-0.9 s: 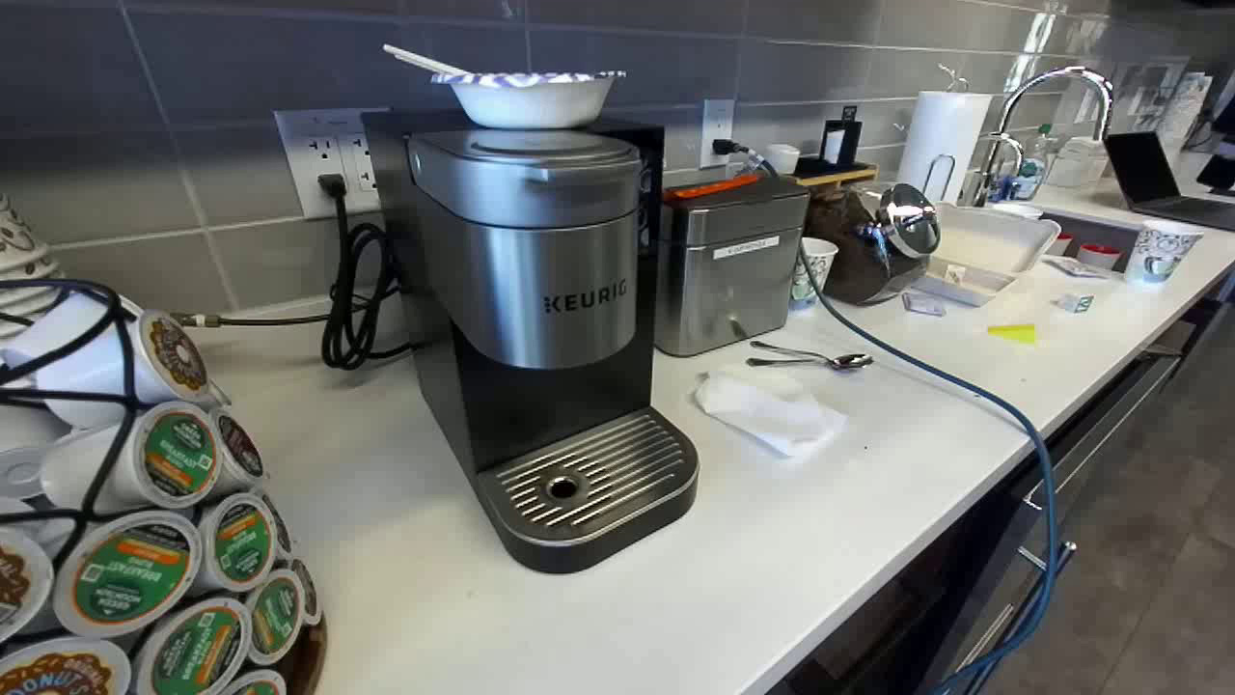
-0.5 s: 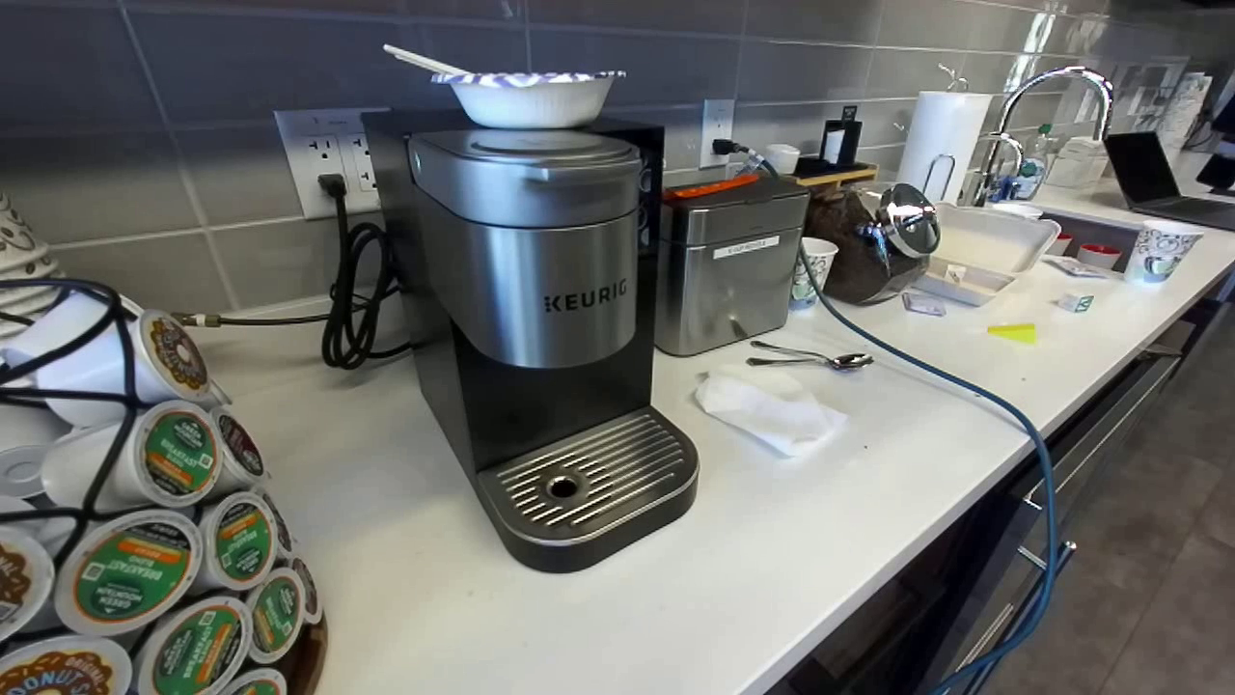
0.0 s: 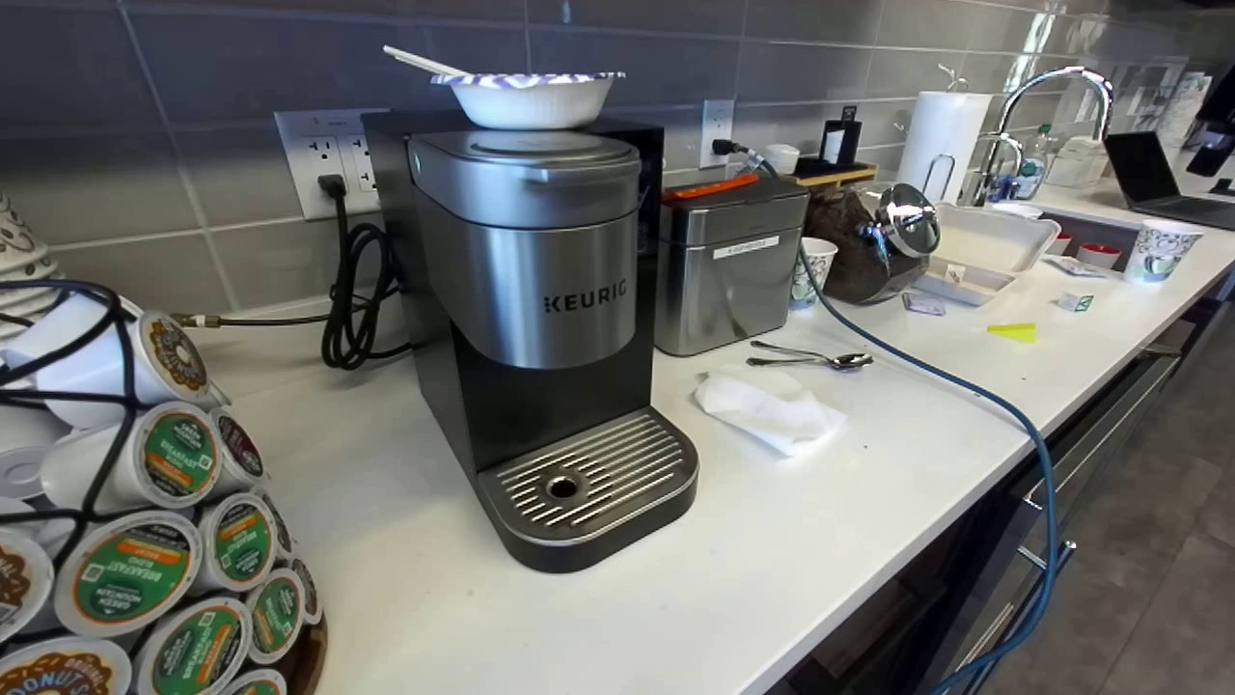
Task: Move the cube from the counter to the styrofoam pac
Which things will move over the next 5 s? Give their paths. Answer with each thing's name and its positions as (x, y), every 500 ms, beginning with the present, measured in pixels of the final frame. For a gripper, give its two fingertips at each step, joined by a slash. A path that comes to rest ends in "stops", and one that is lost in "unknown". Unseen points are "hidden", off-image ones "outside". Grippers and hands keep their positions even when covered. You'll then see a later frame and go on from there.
small white and teal cube: (1077, 303) (1077, 303) (1077, 303) (1077, 303) (1077, 303) (1077, 303) (1077, 303) (1077, 303) (1078, 303) (1083, 296) (1060, 250)
gripper: outside/(1202, 177) outside/(1208, 179) outside/(1200, 175) (1185, 214)/(1125, 211) (1165, 242)/(1107, 243) (1160, 243)/(1106, 245) (1146, 293)/(1102, 299) (1118, 288)/(1079, 294) (1099, 295)/(1065, 301) (1095, 300)/(1081, 303) (1083, 238)/(1071, 239)

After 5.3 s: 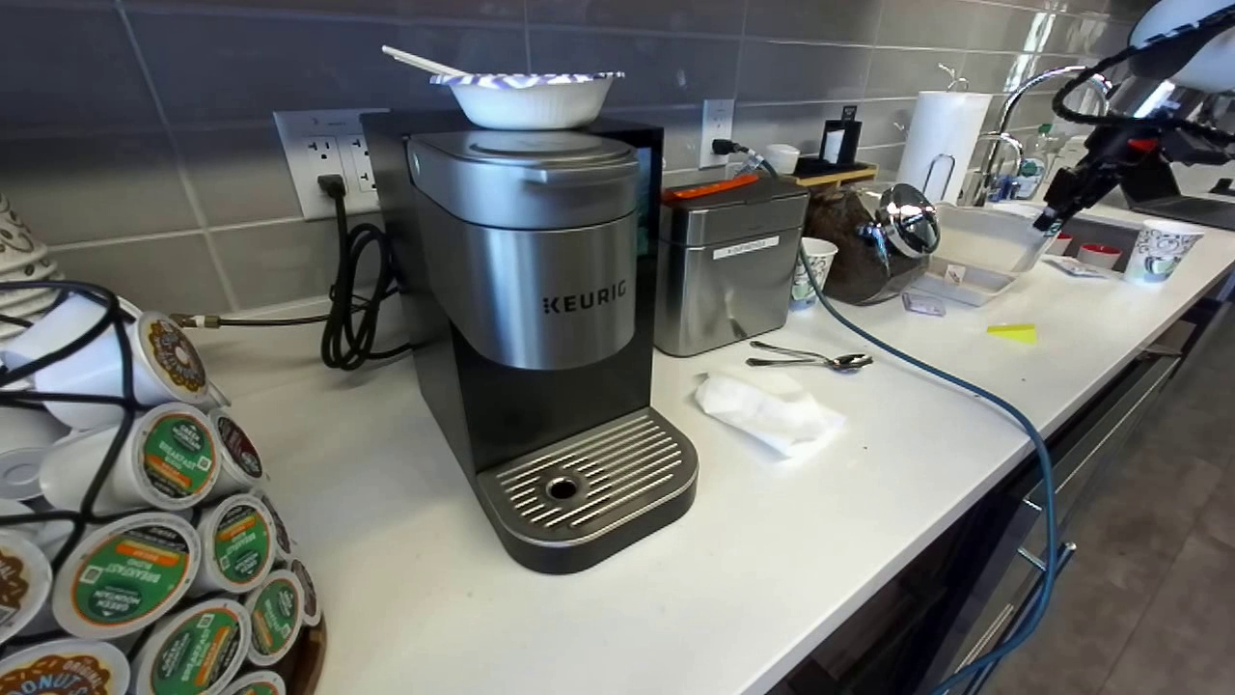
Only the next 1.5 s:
small white and teal cube: (1048, 226) (997, 266) (976, 282) (971, 284)
gripper: (1051, 230)/(1041, 230) (1000, 271)/(990, 272) (990, 275)/(976, 277) (1060, 246)/(1023, 248)

